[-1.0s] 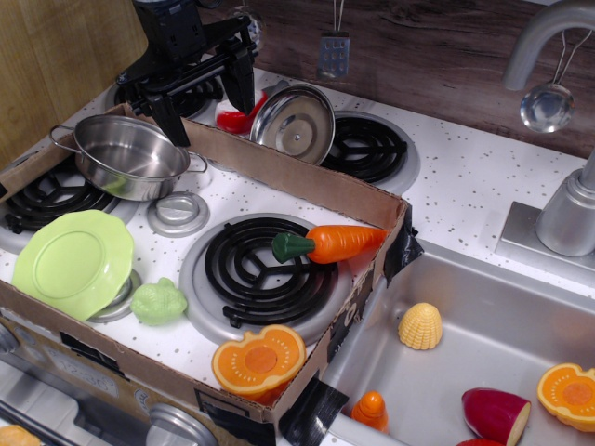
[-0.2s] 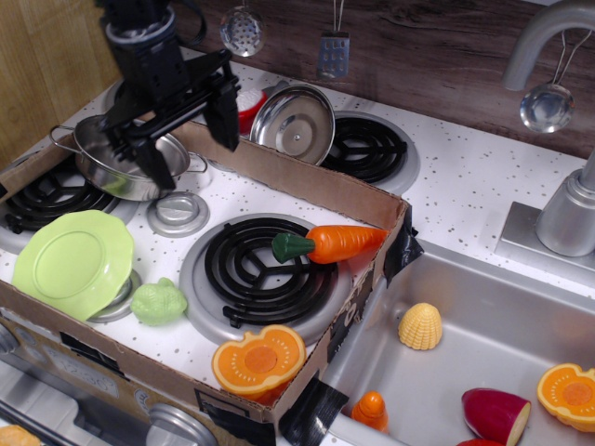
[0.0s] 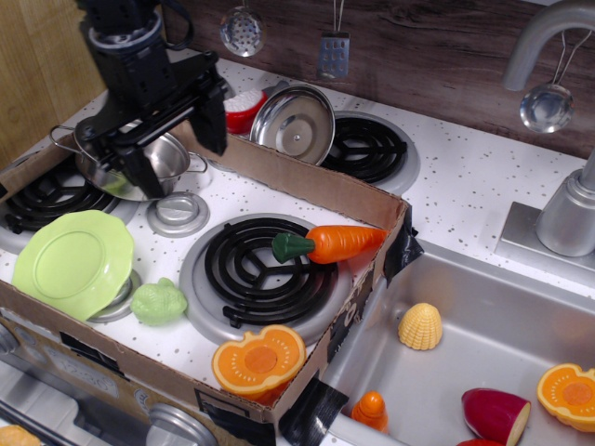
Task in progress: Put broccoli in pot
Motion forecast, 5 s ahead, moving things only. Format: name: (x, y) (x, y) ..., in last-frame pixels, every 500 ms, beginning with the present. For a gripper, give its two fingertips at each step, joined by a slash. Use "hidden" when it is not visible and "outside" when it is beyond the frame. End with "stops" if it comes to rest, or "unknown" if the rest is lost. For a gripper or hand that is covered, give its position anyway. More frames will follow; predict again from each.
light green toy broccoli: (159, 302) (159, 302) (159, 302) (159, 302) (159, 302) (159, 302) (159, 302) (155, 284) (155, 238) (168, 141) (143, 106)
black robot gripper: (155, 196)/(218, 153) (136, 240)/(188, 190) (125, 297)/(165, 238) (129, 311)/(165, 253) (136, 317)/(170, 259) (146, 325)/(174, 271) (150, 329)/(173, 282) (152, 306)/(170, 273) (150, 259)/(172, 228) (157, 160)/(185, 132) (128, 125)/(162, 103)

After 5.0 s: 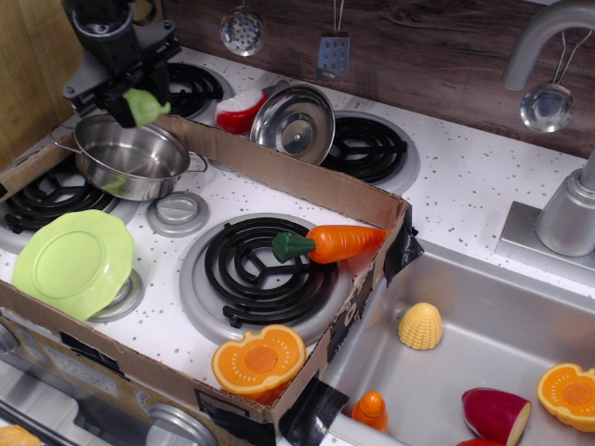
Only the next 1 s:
light green toy broccoli: (143, 106) (152, 148) (165, 158)
black robot gripper: (128, 125)/(162, 103) (115, 127)/(165, 97) (122, 125)/(178, 95)

